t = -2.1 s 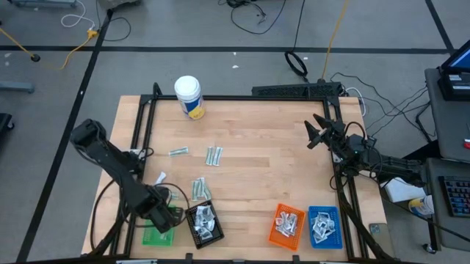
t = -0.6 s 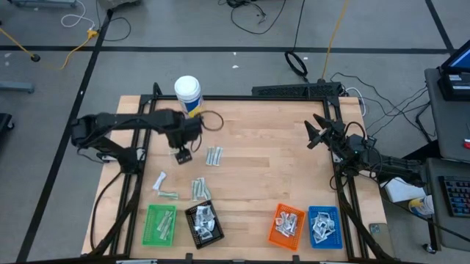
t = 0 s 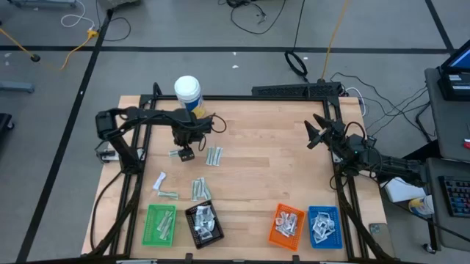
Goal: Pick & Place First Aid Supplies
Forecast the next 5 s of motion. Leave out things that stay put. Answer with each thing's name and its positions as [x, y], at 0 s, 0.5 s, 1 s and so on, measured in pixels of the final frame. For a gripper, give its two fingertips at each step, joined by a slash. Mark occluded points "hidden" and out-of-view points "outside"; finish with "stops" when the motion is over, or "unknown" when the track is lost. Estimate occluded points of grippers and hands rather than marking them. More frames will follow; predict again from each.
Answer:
green-white sachet: [178, 151] [178, 151] [179, 153] [180, 150] [175, 161] [166, 189] hidden hidden hidden [159, 222] [159, 222]
robot's left gripper: [178, 143]/[182, 155] [183, 147]/[185, 157] [185, 152]/[185, 152] [182, 148]/[182, 148] [174, 147]/[174, 147] [167, 181]/[167, 181] [162, 209]/[162, 209] [160, 218]/[162, 218] [153, 215]/[166, 218] [164, 204]/[176, 208] [191, 175]/[202, 177]

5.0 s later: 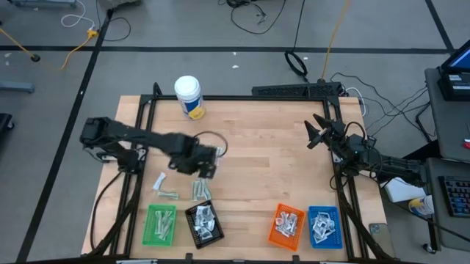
green-white sachet: [217, 156] [217, 156] [217, 156] [217, 156] [218, 156] [215, 152] [200, 158] [177, 187] [163, 210] [161, 221] [162, 223]
robot's left gripper: [191, 175]/[202, 177] [212, 151]/[223, 154] [212, 153]/[223, 157] [217, 152]/[225, 155] [222, 156]/[222, 156] [218, 150]/[218, 150] [208, 147]/[208, 147] [179, 184]/[179, 184] [167, 207]/[167, 207] [162, 215]/[162, 215] [157, 215]/[164, 217]

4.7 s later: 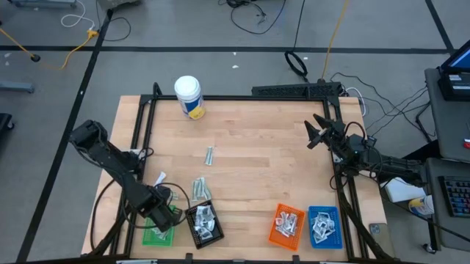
green-white sachet: [209, 155] [209, 155] [209, 155] [209, 155] [209, 155] [209, 155] [208, 155] [209, 156] [197, 154] [182, 179] [169, 212]
robot's left gripper: [161, 216]/[162, 216] [155, 215]/[166, 218] [167, 198]/[179, 202] [183, 171]/[196, 174] [197, 153]/[210, 155] [199, 154]/[212, 158] [204, 153]/[210, 155] [208, 157]/[209, 157] [196, 149]/[196, 149] [183, 176]/[183, 176] [164, 211]/[164, 211]

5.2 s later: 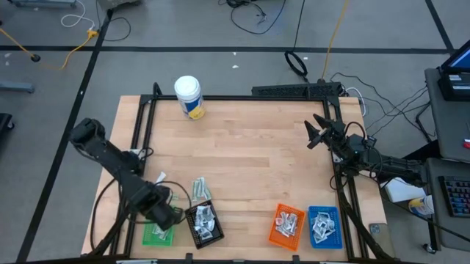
green-white sachet: [195, 191] [195, 191] [195, 191] [195, 191] [195, 191] [195, 191] [194, 190] [191, 188] [187, 182] [177, 184] [164, 207]
robot's left gripper: [161, 219]/[161, 219] [162, 221]/[163, 222] [156, 221]/[166, 223] [158, 207]/[171, 209] [179, 189]/[190, 190] [187, 185]/[198, 187] [188, 181]/[198, 184] [191, 183]/[193, 184] [188, 175]/[188, 175] [179, 172]/[179, 172] [162, 204]/[162, 204]

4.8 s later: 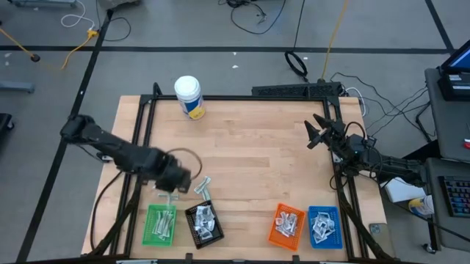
green-white sachet: [170, 197] [156, 222] [159, 227] stops
robot's left gripper: [170, 191]/[170, 191] [155, 212]/[155, 212] [157, 215]/[158, 215] [151, 217]/[161, 221] [155, 213]/[162, 220] [177, 195]/[184, 201] [196, 178]/[204, 184] [200, 178]/[207, 183] [206, 177]/[211, 181] [200, 173]/[205, 178] [194, 178]/[202, 182]

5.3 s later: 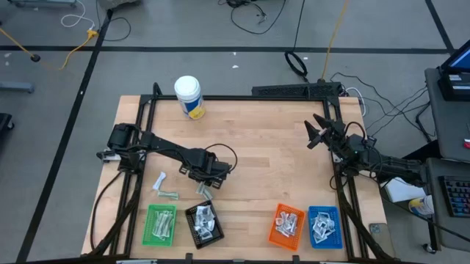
green-white sachet: [202, 186] [197, 180] [192, 174] [189, 171] hidden hidden [159, 227] stops
robot's left gripper: [198, 178]/[205, 181] [205, 178]/[205, 178] [195, 169]/[195, 169] [183, 178]/[183, 178] [165, 208]/[165, 208] [159, 219]/[159, 219] [157, 216]/[161, 218] [153, 209]/[167, 211] [177, 194]/[190, 193] [196, 184]/[210, 183] [192, 187]/[204, 186]

